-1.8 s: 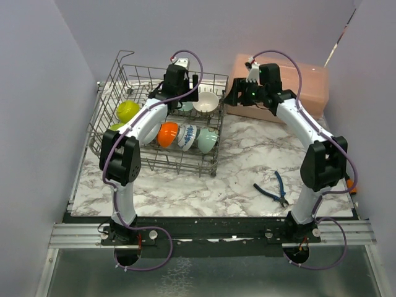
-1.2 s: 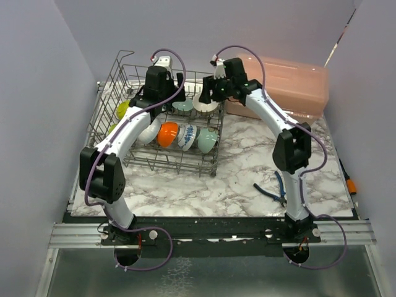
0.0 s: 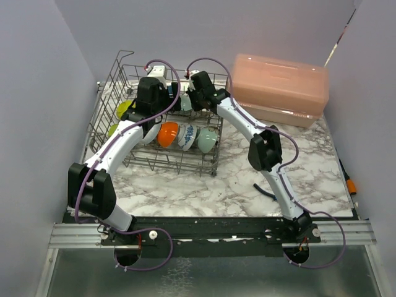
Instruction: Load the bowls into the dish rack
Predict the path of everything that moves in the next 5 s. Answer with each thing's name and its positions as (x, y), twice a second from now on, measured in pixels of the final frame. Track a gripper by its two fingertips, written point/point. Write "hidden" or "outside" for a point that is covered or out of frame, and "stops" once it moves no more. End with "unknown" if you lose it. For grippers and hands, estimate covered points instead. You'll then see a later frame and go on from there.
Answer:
beige bowl with white interior: hidden (214, 98) (221, 92) (240, 86) (244, 85) (245, 86) (246, 86) (246, 86) (246, 86) (221, 91) (207, 93)
pale green bowl: (185, 103) (185, 103) (185, 103) hidden hidden hidden hidden (201, 106) stops
robot's left gripper: (161, 99)/(180, 99) (168, 98)/(187, 99) (180, 96)/(196, 97) (186, 103)/(198, 105) (190, 104)/(197, 106) (194, 106)/(194, 106) (198, 104)/(198, 104) (214, 106)/(214, 106) (209, 100)/(223, 105) (167, 87)/(185, 88) (155, 102)/(166, 100)
robot's right gripper: (194, 106)/(194, 106) (203, 98)/(204, 98) (211, 93)/(211, 93) (237, 84)/(237, 84) (238, 89)/(239, 89) (239, 89)/(240, 89) (239, 89)/(240, 89) (239, 89)/(240, 89) (239, 89)/(239, 89) (215, 93)/(215, 93) (199, 96)/(199, 96)

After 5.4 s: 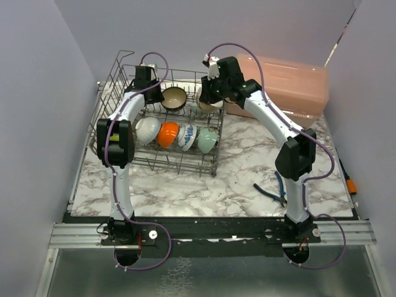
dark blue bowl with tan interior: (174, 99) (166, 87) (190, 99) (202, 103) (215, 107) (214, 108) (214, 110) (213, 110) (212, 110) (213, 109) (214, 106)
robot's left gripper: (163, 99)/(163, 99) (154, 87)/(154, 87) (175, 93)/(175, 93) (172, 87)/(178, 87) (175, 101)/(191, 99) (188, 107)/(199, 105) (189, 104)/(199, 104) (187, 98)/(197, 104) (195, 107)/(205, 110) (201, 116)/(213, 117) (206, 114)/(215, 116)
robot's right gripper: (200, 100)/(204, 98) (191, 95)/(207, 90) (186, 88)/(197, 86) (196, 98)/(197, 98) (220, 106)/(220, 106) (218, 106)/(218, 106) (217, 103)/(217, 103) stops

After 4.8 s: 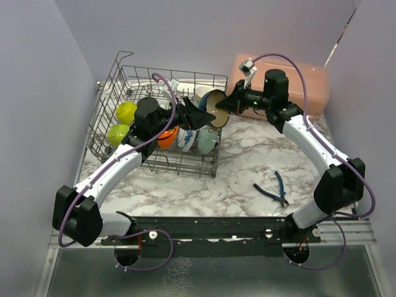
beige bowl with white interior: (205, 96) (205, 96) (209, 97) (213, 98) (213, 98) hidden hidden (213, 98) stops
dark blue bowl with tan interior: (214, 108) (213, 103) (197, 108) (181, 113) (181, 113) (184, 112) (187, 109) (190, 106) (191, 103) (180, 99) (162, 94)
robot's left gripper: (207, 115)/(216, 117) (203, 111)/(214, 112) (183, 92)/(183, 92) (171, 94)/(183, 92) (163, 109)/(177, 107) (170, 114)/(180, 112) (162, 100)/(177, 96) (179, 114)/(191, 108) (187, 108)/(194, 104) (183, 104)/(190, 98) (158, 91)/(171, 89)
robot's right gripper: (216, 105)/(216, 104) (207, 100)/(213, 97) (204, 96)/(216, 93) (203, 99)/(215, 96) (195, 112)/(206, 110) (190, 113)/(193, 113) (197, 113)/(198, 113) (196, 106)/(196, 105) (195, 104)/(195, 103) (192, 97)/(205, 94) (197, 107)/(212, 103)

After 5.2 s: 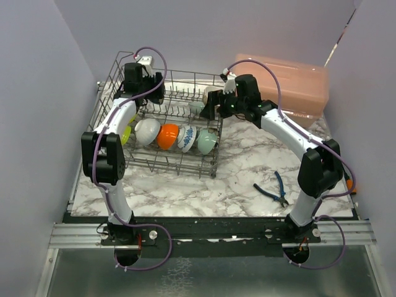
dark blue bowl with tan interior: (154, 91) hidden hidden hidden (154, 97) (156, 95) (160, 89) (171, 92) (186, 106) (192, 104) (191, 101)
robot's left gripper: (149, 90)/(163, 90) (141, 88)/(156, 91) (142, 92)/(156, 96) (142, 94)/(157, 96) (141, 99)/(145, 100) (140, 98)/(151, 100) (148, 90)/(149, 90) (162, 86)/(164, 86) (163, 82)/(182, 85) (171, 99)/(183, 97) (186, 111)/(194, 109)
robot's right gripper: (200, 115)/(216, 111) (201, 119)/(216, 114) (201, 119)/(216, 114) (201, 120)/(216, 115) (201, 121)/(216, 116) (201, 121)/(216, 116) (199, 108)/(214, 102) (184, 93)/(197, 89) (190, 106)/(190, 106) (194, 103)/(194, 102) (192, 99)/(193, 99)

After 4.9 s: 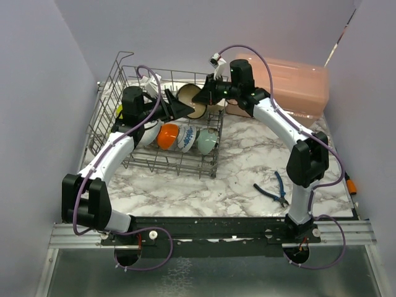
beige bowl with white interior: (215, 102) (215, 102) (215, 102) (215, 102) (215, 102) (215, 102) (215, 102) (214, 100) (209, 106) (206, 109) (206, 107)
dark blue bowl with tan interior: (192, 101) (183, 97) (154, 87) hidden hidden hidden (133, 94) hidden (133, 94) stops
robot's left gripper: (186, 111)/(194, 109) (177, 106)/(186, 104) (145, 92)/(159, 90) (125, 96)/(140, 98) (123, 94)/(137, 98) (122, 86)/(142, 92) (133, 74)/(155, 74) (158, 94)/(175, 90) (187, 99)/(198, 91) (194, 105)/(208, 97) (199, 110)/(211, 102)
robot's right gripper: (192, 99)/(193, 99) (185, 92)/(197, 86) (190, 97)/(205, 92) (194, 103)/(209, 97) (195, 105)/(210, 99) (197, 107)/(214, 101) (198, 98)/(212, 92) (206, 105)/(207, 104) (205, 105)/(205, 105) (201, 112)/(201, 111) (201, 112)/(202, 112)

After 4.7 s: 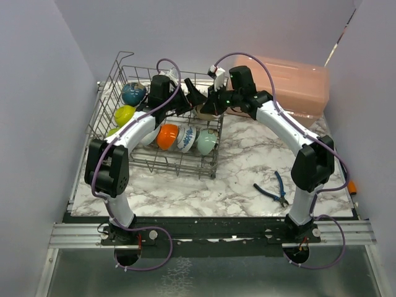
beige bowl with white interior: (206, 109) (205, 105) (194, 105) (181, 108) (176, 113) (175, 117) (173, 117) stops
robot's left gripper: (194, 107)/(208, 100) (206, 108)/(212, 102) (194, 110)/(200, 105) (168, 106)/(178, 107) (161, 109)/(161, 109) (156, 103)/(166, 108) (151, 104)/(172, 110) (151, 110)/(171, 113) (148, 112)/(168, 115) (149, 119)/(168, 121) (148, 122)/(168, 124)
robot's right gripper: (201, 110)/(201, 110) (203, 112)/(203, 112) (197, 107)/(206, 99) (194, 111)/(206, 101) (187, 108)/(195, 106) (182, 112)/(192, 108) (178, 114)/(186, 107) (176, 119)/(181, 114) (173, 113)/(179, 106) (169, 116)/(173, 108) (169, 114)/(169, 114)

